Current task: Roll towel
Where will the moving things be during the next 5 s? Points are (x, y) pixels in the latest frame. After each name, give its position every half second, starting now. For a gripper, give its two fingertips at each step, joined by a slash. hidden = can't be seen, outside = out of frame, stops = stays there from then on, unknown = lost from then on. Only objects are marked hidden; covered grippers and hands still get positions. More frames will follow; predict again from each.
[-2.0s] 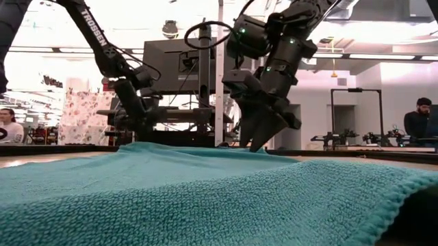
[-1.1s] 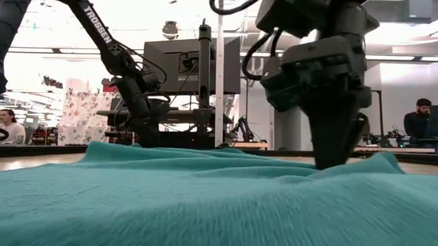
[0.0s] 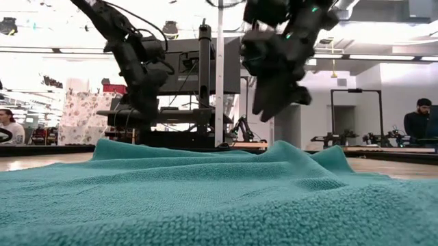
robot's left gripper: (152, 119)/(156, 117) (136, 147)/(142, 143) (114, 154)/(121, 153) (143, 138)/(151, 135) (109, 166)/(116, 166) (79, 153)/(85, 157) (106, 139)/(112, 139) (126, 144)/(133, 141) (127, 157)/(132, 155) (135, 154)/(140, 153) (137, 150)/(142, 149)
robot's right gripper: (254, 113)/(261, 120) (248, 149)/(253, 153) (259, 153)/(264, 156) (254, 145)/(258, 149) (260, 151)/(264, 154) (266, 152)/(271, 155) (252, 139)/(257, 143) (254, 130)/(258, 138) (257, 151)/(265, 159) (315, 182)/(327, 189) (342, 188)/(357, 197)

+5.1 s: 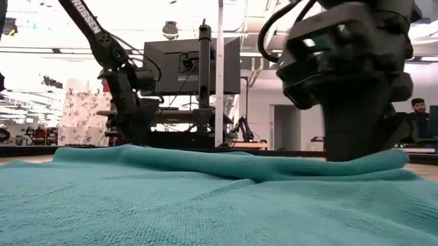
robot's left gripper: (139, 144)/(144, 143) (152, 83)/(156, 79) outside (136, 1)/outside outside outside outside outside outside outside outside
robot's right gripper: (340, 180)/(351, 189) (325, 89)/(320, 99) (330, 66)/(320, 77) (368, 54)/(349, 78) outside outside outside outside outside outside outside

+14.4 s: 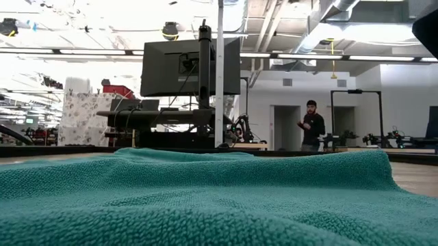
teal towel: (216, 198) (214, 199) (212, 200) (213, 199) (227, 193) (227, 193) (227, 193) (227, 193) (227, 192) (227, 192) (221, 137)

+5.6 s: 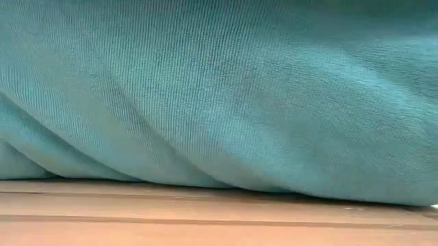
teal towel: (223, 98) (218, 94) (212, 90) (220, 115) (210, 116) (173, 133) (174, 139) (175, 146) (175, 152) (168, 153) (164, 152)
robot's left gripper: outside outside outside outside outside (4, 59)/(4, 59) (92, 86)/(92, 86) (110, 104)/(110, 104) (110, 125)/(110, 125) (115, 122)/(115, 122) (115, 122)/(115, 122)
robot's right gripper: outside outside outside outside outside (269, 92)/(269, 92) (258, 108)/(258, 108) (253, 124)/(253, 124) (253, 129)/(253, 129) (252, 141)/(252, 141) (251, 139)/(251, 139)

